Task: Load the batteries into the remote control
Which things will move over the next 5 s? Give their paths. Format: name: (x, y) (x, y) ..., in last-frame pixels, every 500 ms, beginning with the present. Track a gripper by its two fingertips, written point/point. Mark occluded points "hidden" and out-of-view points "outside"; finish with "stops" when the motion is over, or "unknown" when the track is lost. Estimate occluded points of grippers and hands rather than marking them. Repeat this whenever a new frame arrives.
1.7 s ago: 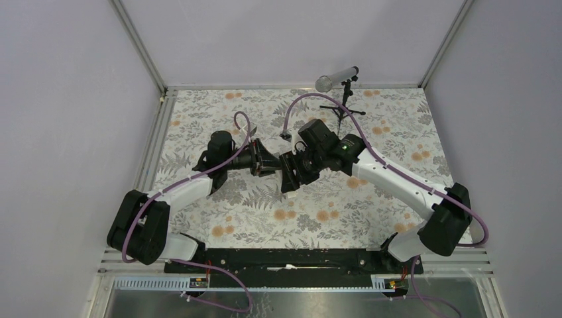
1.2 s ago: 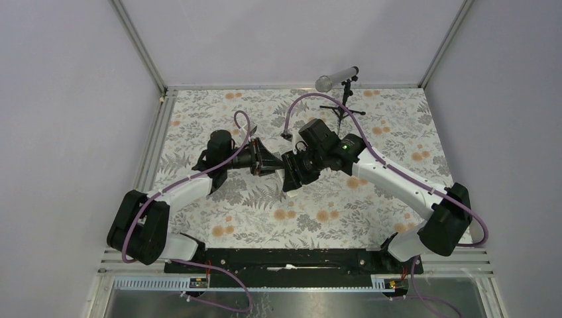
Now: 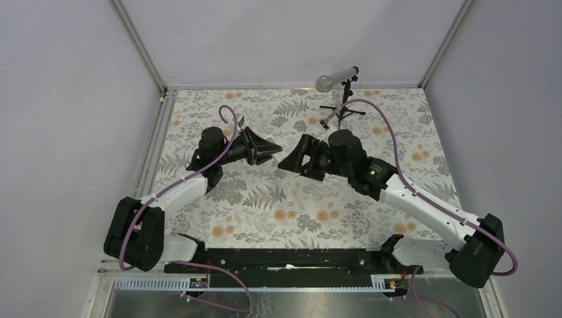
white remote control: (282, 157) (279, 153) (279, 152) (278, 149) (278, 146) (277, 143) (275, 140) (273, 137) (280, 143) (281, 147) (275, 145)
robot's left gripper: (281, 150)/(281, 147) (279, 146)/(279, 143) (279, 145)/(279, 142) (278, 138)/(278, 135) (277, 136)/(277, 133) (276, 135)/(275, 132) (274, 132)/(274, 130) (274, 130)/(274, 128) (283, 137)/(283, 134) (283, 139)/(283, 137) (276, 137)/(276, 134)
robot's right gripper: (279, 165)/(295, 170) (283, 158)/(290, 163) (285, 158)/(290, 161) (279, 157)/(286, 164) (285, 148)/(291, 159) (285, 151)/(288, 157) (281, 146)/(284, 151) (279, 144)/(282, 149) (275, 143)/(280, 150) (276, 146)/(281, 152) (279, 146)/(287, 157)

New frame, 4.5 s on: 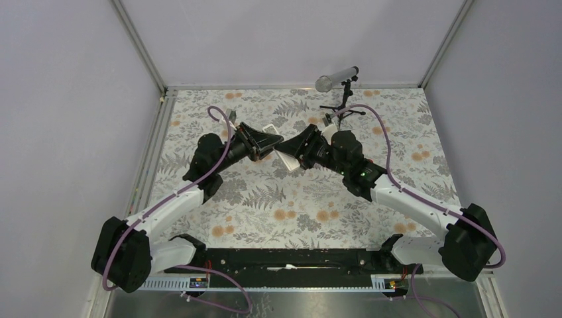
white remote control: (281, 148) (274, 145) (273, 144) (272, 145) (270, 145) (269, 142) (266, 138) (267, 139) (268, 140) (266, 138) (265, 136)
robot's left gripper: (282, 140)/(283, 137) (276, 137)/(275, 134) (274, 136)/(274, 133) (275, 137)/(274, 134) (274, 139)/(274, 136) (271, 135)/(270, 132) (267, 129)/(266, 126) (267, 130)/(267, 127) (271, 133)/(271, 129) (268, 132)/(267, 129) (266, 129)/(265, 126)
robot's right gripper: (276, 145)/(281, 152) (279, 146)/(286, 157) (278, 151)/(280, 153) (274, 154)/(279, 155) (269, 151)/(273, 154) (268, 146)/(276, 153) (275, 149)/(281, 154) (275, 149)/(277, 152) (267, 144)/(269, 147) (265, 143)/(272, 151) (267, 141)/(275, 150)

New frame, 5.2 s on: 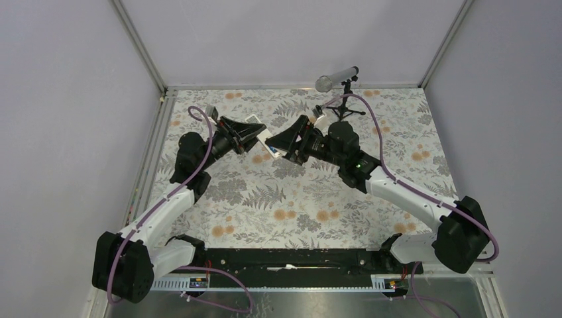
white remote control: (264, 136) (264, 134) (264, 132) (263, 130) (263, 130) (263, 131) (259, 128) (256, 122) stops
robot's left gripper: (265, 128)/(264, 125) (264, 126)/(263, 123) (265, 124)/(264, 120) (263, 122)/(261, 119) (263, 122)/(261, 119) (263, 124)/(261, 120) (261, 121)/(259, 118) (258, 116)/(257, 112) stops
robot's right gripper: (267, 141)/(275, 150) (266, 138)/(276, 148) (263, 134)/(273, 144) (262, 133)/(274, 143) (265, 130)/(276, 139) (271, 137)/(274, 140) (269, 134)/(271, 136) (265, 127)/(267, 130) stops

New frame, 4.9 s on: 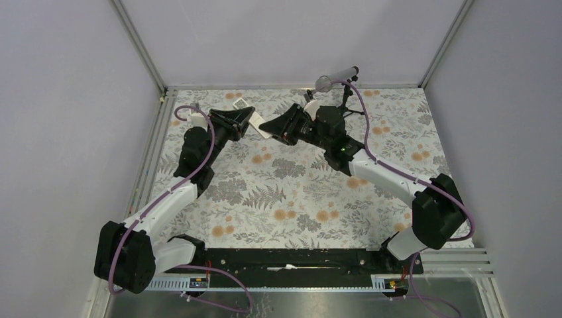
white remote control: (253, 118) (259, 122) (264, 131) (268, 142) (271, 153) (271, 155) (271, 158) (281, 181) (285, 189) stops
robot's left gripper: (256, 112)/(256, 109) (267, 117)/(267, 114) (269, 122)/(269, 119) (279, 148)/(279, 146) (278, 145)/(278, 144) (275, 144)/(276, 142) (269, 153)/(274, 144) (236, 174)/(252, 161) (227, 177)/(247, 167) (210, 175)/(233, 167) (173, 177)/(200, 170)
robot's right gripper: (260, 127)/(262, 130) (258, 126)/(260, 129) (259, 131)/(270, 137) (267, 152)/(273, 149) (273, 167)/(275, 166) (270, 163)/(271, 163) (272, 167)/(273, 167) (284, 188)/(287, 189) (284, 194)/(291, 197) (295, 183)/(314, 186) (386, 162)/(410, 172)

